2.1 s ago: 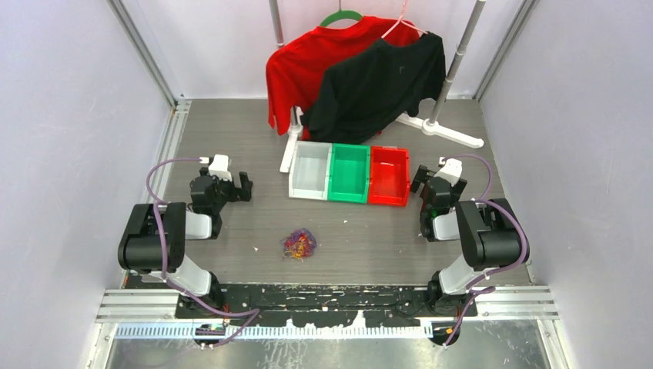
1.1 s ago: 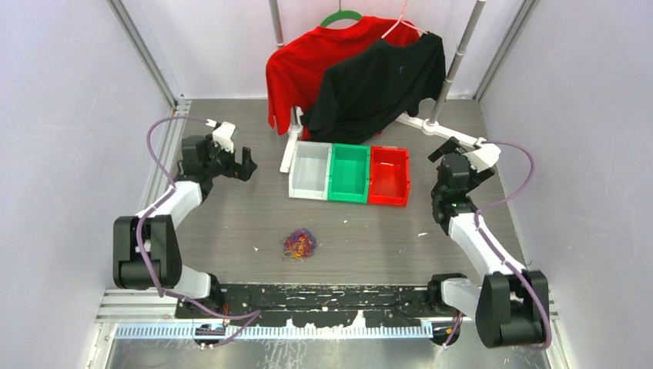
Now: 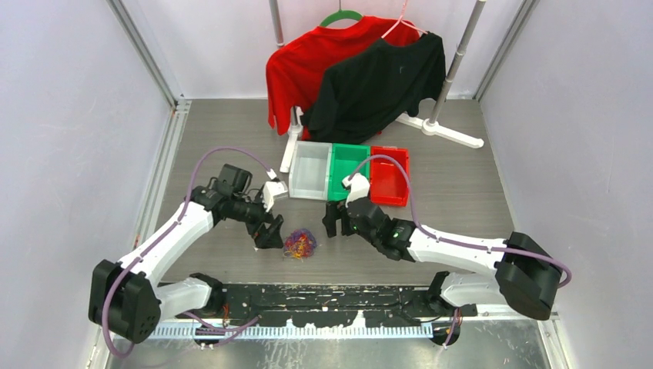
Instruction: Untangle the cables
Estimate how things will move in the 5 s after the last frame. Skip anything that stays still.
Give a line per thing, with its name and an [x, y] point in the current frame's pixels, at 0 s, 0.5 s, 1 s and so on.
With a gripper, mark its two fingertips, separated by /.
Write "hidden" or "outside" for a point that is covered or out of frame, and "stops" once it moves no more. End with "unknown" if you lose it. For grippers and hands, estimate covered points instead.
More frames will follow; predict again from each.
thin purple cable: [301, 243] [301, 243] [301, 243] [298, 237] [293, 228] [289, 219] [291, 214] [288, 197] [281, 177] [277, 175] [285, 182]
long yellow cable: [299, 246] [299, 246] [299, 246] [295, 241] [289, 233] [284, 225] [284, 226] [289, 231] stops
orange-yellow cable tangle: [299, 247] [299, 247] [299, 247] [295, 242] [289, 234] [284, 226] [284, 227] [289, 232] stops
red and purple cable tangle: [299, 244] [299, 244] [299, 244] [296, 240] [290, 233] [286, 225] [287, 225] [290, 230] stops
robot's left gripper: [274, 223]/[283, 245] [283, 235]/[288, 251] [286, 240]/[286, 240] [285, 231]/[285, 232] [280, 209]/[281, 210] [285, 190]/[285, 191] [284, 186]/[285, 186] [278, 162]/[279, 163] [262, 126]/[262, 127] [259, 137]/[260, 137] [266, 156]/[267, 156]
robot's right gripper: [324, 219]/[348, 211] [332, 213]/[352, 207] [337, 210]/[353, 206] [331, 213]/[350, 207] [307, 213]/[328, 201] [279, 219]/[296, 204] [268, 203]/[278, 196] [283, 216]/[294, 211] [289, 225]/[303, 219] [289, 219]/[306, 207] [271, 209]/[286, 192]

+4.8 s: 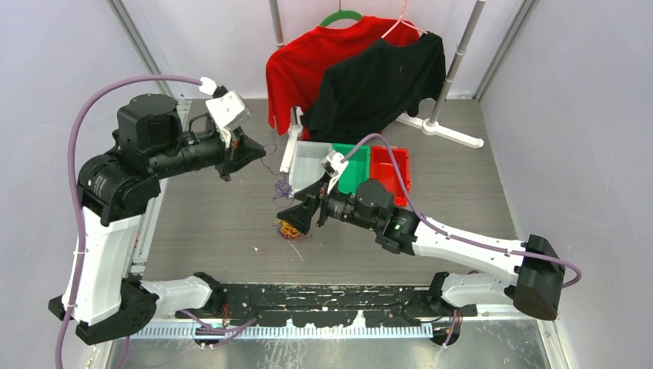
thin purple cable: [280, 180] [292, 183] [305, 185] [315, 184] [310, 166] [312, 158] [317, 154] hidden [306, 179] [315, 174] [316, 170]
robot's left gripper: [265, 150]/[266, 151] [266, 160]/[266, 161] [258, 162]/[264, 172] [255, 181]/[273, 211] [251, 189]/[268, 219] [250, 187]/[267, 216] [250, 187]/[267, 216] [249, 186]/[267, 215] [248, 186]/[266, 216] [250, 193]/[268, 215] [274, 206]/[282, 215]
robot's right gripper: [278, 213]/[294, 195] [279, 198]/[281, 195] [306, 185]/[306, 185] [320, 162]/[320, 162] [322, 152]/[323, 152] [330, 145]/[330, 145] [336, 142]/[337, 142] [312, 149]/[312, 149] [301, 160]/[309, 156] [313, 152]/[332, 148] [334, 182]/[346, 180]

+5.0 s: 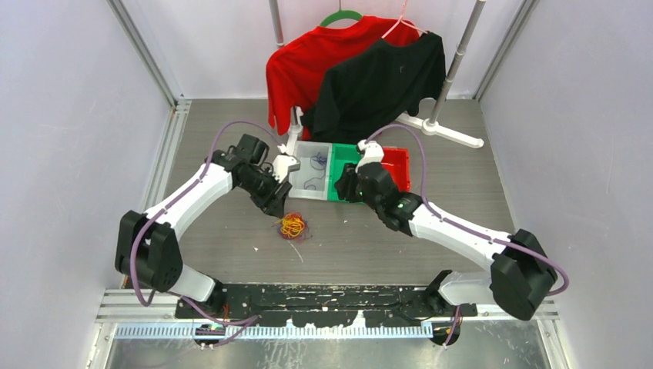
long yellow cable: [293, 224] [293, 224] [293, 222] [291, 219] [287, 224] [281, 228] [276, 229] [276, 231] [276, 231] [276, 231] [269, 209]
orange-yellow cable tangle: [293, 225] [293, 225] [293, 223] [291, 220] [287, 227] [281, 231] [277, 233] [276, 233] [276, 233] [276, 233] [269, 211]
red and purple cable tangle: [293, 228] [293, 228] [292, 227] [287, 227] [286, 232] [275, 235] [271, 239] [271, 241] [271, 241] [271, 241] [264, 217]
robot's left gripper: [276, 207]/[283, 215] [286, 225]/[289, 230] [284, 220]/[285, 220] [282, 209]/[282, 209] [280, 215]/[281, 216] [282, 213]/[282, 214] [277, 193]/[277, 194] [259, 208]/[270, 227] [257, 205]/[270, 219] [264, 210]/[268, 215] [263, 199]/[263, 200]
robot's right gripper: [336, 185]/[346, 184] [337, 189]/[345, 188] [336, 190]/[340, 189] [300, 198]/[316, 189] [278, 215]/[291, 202] [268, 214]/[282, 202] [283, 224]/[299, 214] [289, 223]/[305, 214] [295, 217]/[312, 209] [297, 217]/[313, 208] [289, 213]/[306, 204]

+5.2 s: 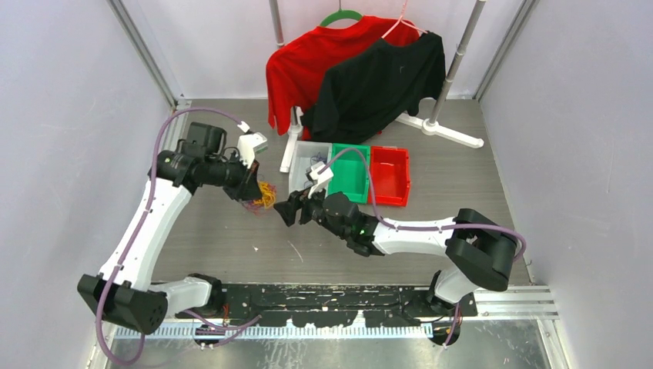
long yellow cable: [264, 194] [273, 221] [269, 212] [270, 220] [267, 223] [269, 219] [278, 196] [262, 168] [228, 143] [197, 134] [238, 156]
orange-yellow cable tangle: [264, 195] [273, 226] [269, 214] [269, 224] [268, 226] [270, 223] [289, 231] [292, 222] [263, 207] [211, 204] [269, 234]
red and purple cable tangle: [258, 201] [268, 237] [259, 224] [262, 225] [258, 224] [265, 220] [288, 238] [292, 227] [289, 214] stops
robot's left gripper: [262, 195]/[262, 196] [266, 200]/[267, 201] [267, 197]/[267, 198] [270, 199]/[270, 199] [274, 197]/[274, 197] [277, 182]/[277, 182] [262, 150]/[262, 151] [242, 112]/[243, 112] [157, 35]/[158, 35] [169, 46]/[170, 47] [215, 88]/[216, 89]
robot's right gripper: [275, 205]/[292, 194] [263, 214]/[279, 200] [267, 207]/[284, 194] [265, 203]/[282, 190] [258, 199]/[276, 187] [259, 197]/[278, 186] [286, 223]/[304, 213] [287, 223]/[305, 214] [287, 226]/[305, 217] [279, 221]/[301, 207] [247, 209]/[266, 186]

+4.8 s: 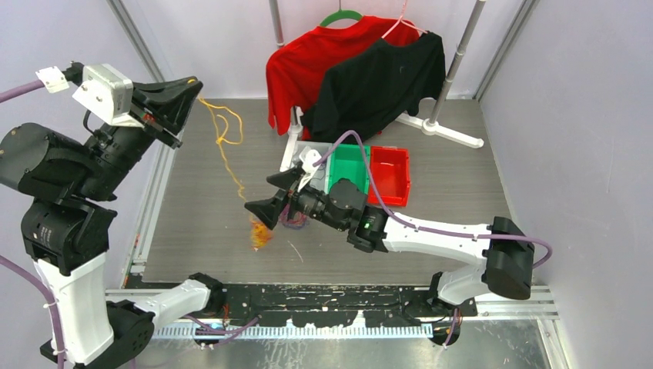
long yellow cable: [231, 155] [255, 157] [245, 155] [247, 154] [228, 137] [203, 119] [177, 101] [192, 132] [233, 152] [244, 161] [254, 171]
orange-yellow cable tangle: [260, 235] [288, 230] hidden [281, 234] hidden hidden [301, 251] stops
robot's left gripper: [203, 77]/[204, 77] [223, 94]/[224, 94] [221, 91]/[222, 92] [224, 94]/[224, 95] [219, 87]/[219, 88] [164, 41]/[166, 42] outside [118, 12]/[119, 13] [199, 73]/[200, 74] [211, 86]/[212, 87] [215, 91]/[215, 92]
robot's right gripper: [246, 203]/[266, 179] [261, 209]/[269, 199] [262, 217]/[266, 213] [255, 219]/[264, 211] [255, 220]/[261, 214] [275, 232]/[282, 227] [284, 242]/[293, 235] [277, 242]/[298, 226] [266, 219]/[284, 194] [257, 216]/[275, 190] [265, 192]/[268, 190]

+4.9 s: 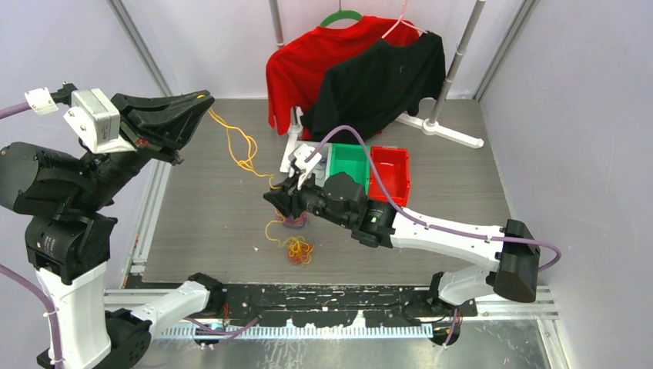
long yellow cable: [252, 169] [272, 182] [283, 200] [295, 199] [310, 203] [355, 186] [394, 171] [393, 170] [391, 177] stops
robot's left gripper: [214, 90]/[215, 91] [247, 130]/[247, 131] [288, 153]/[289, 153] [298, 151]/[299, 152] [289, 140]/[302, 161] [256, 139]/[281, 168] [246, 149]/[272, 177] [246, 150]/[271, 179] [246, 148]/[271, 177] stops
robot's right gripper: [264, 195]/[269, 189] [280, 174]/[280, 174] [279, 171]/[280, 171] [278, 173]/[282, 171] [288, 171]/[289, 171] [403, 144]/[403, 144] [407, 145]/[407, 145] [408, 133]/[408, 133] [402, 150]/[402, 150] [392, 165]/[406, 169] [387, 150]/[403, 155]

